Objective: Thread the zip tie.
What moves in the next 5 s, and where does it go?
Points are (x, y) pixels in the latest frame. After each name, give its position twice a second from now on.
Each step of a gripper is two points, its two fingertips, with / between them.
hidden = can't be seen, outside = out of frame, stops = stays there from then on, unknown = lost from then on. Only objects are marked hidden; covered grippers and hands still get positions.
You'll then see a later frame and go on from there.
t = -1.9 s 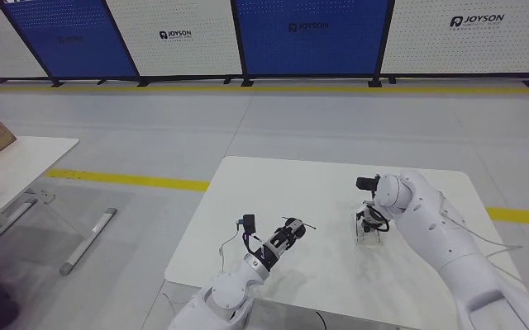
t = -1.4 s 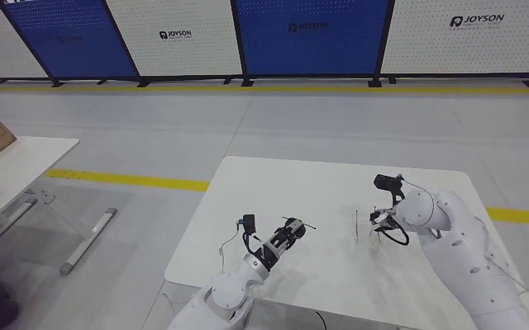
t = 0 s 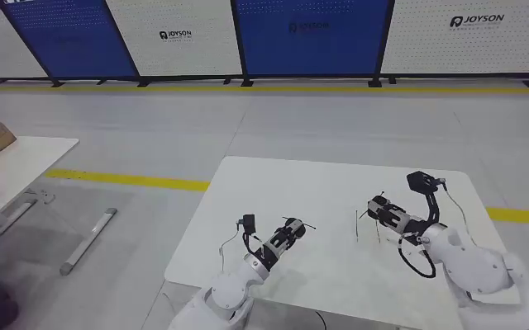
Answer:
black zip tie: (298, 222) (299, 218) (304, 214) (305, 214) stops
black zip tie: (372, 205) (367, 207) (363, 207) (363, 206) (363, 206) (362, 204) (357, 205) (351, 207) (347, 209) (345, 209) (340, 206)
robot's left gripper: (302, 219)/(302, 219) (302, 219)/(302, 219) (308, 211)/(308, 210) (308, 211)/(308, 210) (308, 211)/(308, 210) (307, 210)/(307, 210) stops
robot's right gripper: (367, 203)/(367, 203) (364, 206)/(364, 206) (359, 203)/(359, 203) (359, 203)/(359, 203) (359, 203)/(359, 203) (360, 203)/(360, 203) (355, 202)/(355, 202) (347, 204)/(347, 204) (344, 205)/(344, 205) (342, 204)/(343, 205) (336, 202)/(336, 202)

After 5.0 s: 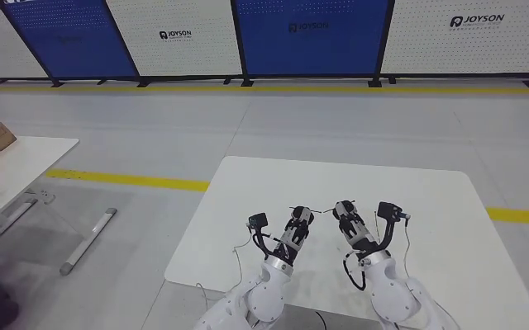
black zip tie: (306, 210) (306, 210) (306, 210) (306, 210) (305, 210) (305, 210) (306, 210) (306, 210) (297, 205) (292, 205) (292, 203)
robot's left gripper: (308, 206)/(308, 206) (308, 206)/(308, 206) (308, 206)/(308, 206) (308, 206)/(308, 206) (308, 206)/(308, 206) (308, 206)/(308, 206) (308, 206)/(308, 206) (308, 206)/(308, 206) (299, 201)/(299, 201) (295, 202)/(295, 201) (300, 205)/(300, 205)

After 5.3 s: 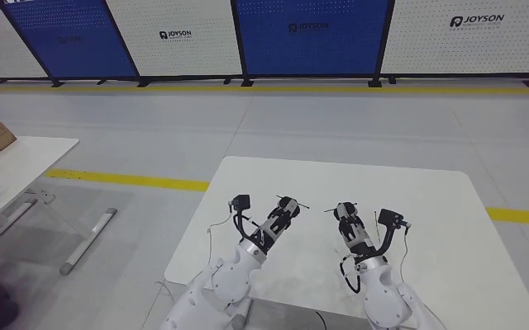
black zip tie: (341, 207) (338, 209) (334, 211) (335, 209) (332, 208) (328, 208) (324, 209) stops
robot's right gripper: (338, 203)/(338, 203) (334, 205)/(334, 205) (330, 208)/(330, 208) (331, 203)/(331, 203) (331, 203)/(331, 203) (327, 204)/(327, 204) (324, 203)/(324, 203) (317, 204)/(317, 204) (320, 202)/(320, 202) (313, 204)/(313, 204) (321, 203)/(321, 203)

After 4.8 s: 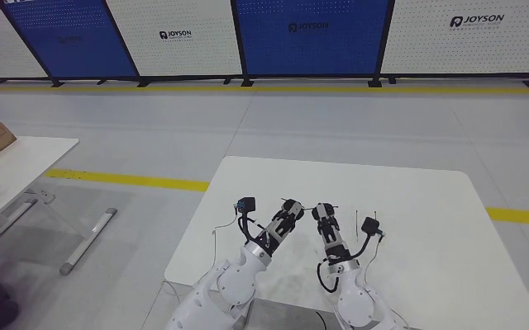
black zip tie: (320, 208) (324, 207) (324, 207) (328, 215) (328, 214) (326, 213) (322, 214) stops
robot's right gripper: (318, 203)/(318, 203) (322, 202)/(322, 202) (321, 202)/(322, 203) (323, 202)/(326, 205) (319, 207)/(323, 210) (320, 209)/(321, 209) (315, 210)/(315, 210) stops

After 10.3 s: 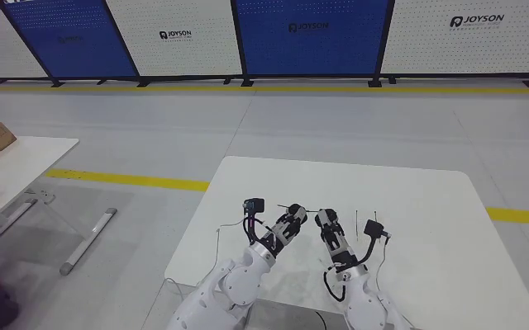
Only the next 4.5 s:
robot's left gripper: (305, 207)/(305, 207) (305, 208)/(305, 208) (303, 207)/(304, 207) (293, 207)/(312, 206) (302, 204)/(303, 204) stops

